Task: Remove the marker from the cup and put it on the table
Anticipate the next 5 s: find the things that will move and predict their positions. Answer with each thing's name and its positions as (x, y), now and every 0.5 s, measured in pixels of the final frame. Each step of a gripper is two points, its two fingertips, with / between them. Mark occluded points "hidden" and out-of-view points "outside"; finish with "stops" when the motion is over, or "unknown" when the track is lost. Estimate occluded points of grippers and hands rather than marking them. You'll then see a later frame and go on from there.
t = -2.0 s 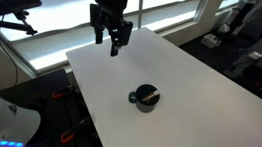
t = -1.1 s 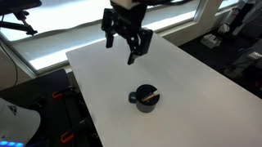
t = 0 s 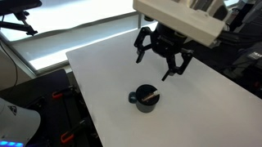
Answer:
gripper: (162, 78)/(139, 63) (175, 80)/(153, 68) (175, 82)/(153, 70) (171, 90)/(152, 78) (172, 92)/(153, 80) (171, 95)/(153, 84) (170, 97)/(153, 85) (170, 97)/(152, 86) (164, 97)/(154, 90) (164, 97)/(155, 91) (159, 94)/(159, 94)

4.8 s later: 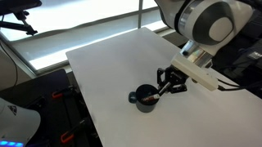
orange and white marker: (150, 98) (150, 98) (150, 97) (150, 97) (149, 95) (147, 93) stops
gripper: (160, 95)/(158, 94) (161, 96)/(156, 93) (167, 98)/(152, 87) (166, 100)/(149, 87) (161, 102)/(148, 91) (155, 100)/(152, 97) (161, 99)/(152, 91) (169, 95)/(151, 82) (167, 91)/(150, 79) (164, 94)/(147, 81) (161, 95)/(146, 84)

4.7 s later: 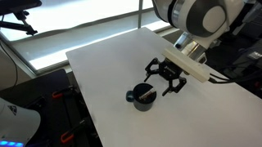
gripper: (163, 95)/(146, 82) (160, 95)/(146, 84) (159, 95)/(146, 85) (153, 92)/(150, 89) (158, 95)/(146, 85) (161, 95)/(144, 83) (159, 95)/(146, 86) (154, 93)/(151, 91) (155, 94)/(151, 91) (161, 97)/(147, 87) (160, 99)/(144, 87)

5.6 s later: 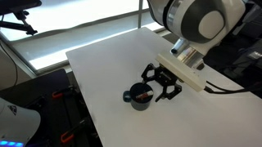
gripper: (156, 101)/(142, 89) (154, 99)/(142, 89) (159, 99)/(142, 87) (154, 99)/(144, 91) (154, 98)/(144, 91) (149, 95)/(149, 95) (154, 97)/(145, 91) (160, 99)/(143, 88) (154, 97)/(146, 92) (152, 96)/(149, 94) (158, 98)/(146, 90)

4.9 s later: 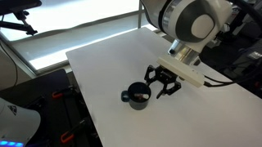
gripper: (157, 97)/(146, 91) (161, 99)/(144, 88) (158, 101)/(141, 90) (153, 103)/(138, 92) (147, 101)/(142, 98) (147, 99)/(144, 98) (153, 101)/(141, 92) (151, 99)/(141, 91) stops

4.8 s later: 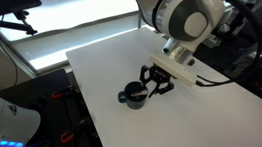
orange and white marker: (139, 94) (139, 94) (139, 94) (141, 94) (150, 93) (159, 92) (166, 95) (166, 103) (160, 107) (157, 112) (156, 112)
gripper: (149, 97)/(142, 91) (150, 97)/(140, 91) (147, 95)/(144, 92) (147, 95)/(144, 92) (153, 91)/(149, 89) (163, 88)/(159, 85) (177, 91)/(172, 87) (175, 99)/(170, 95) (167, 104)/(163, 101) (163, 112)/(159, 109) (162, 115)/(154, 108)

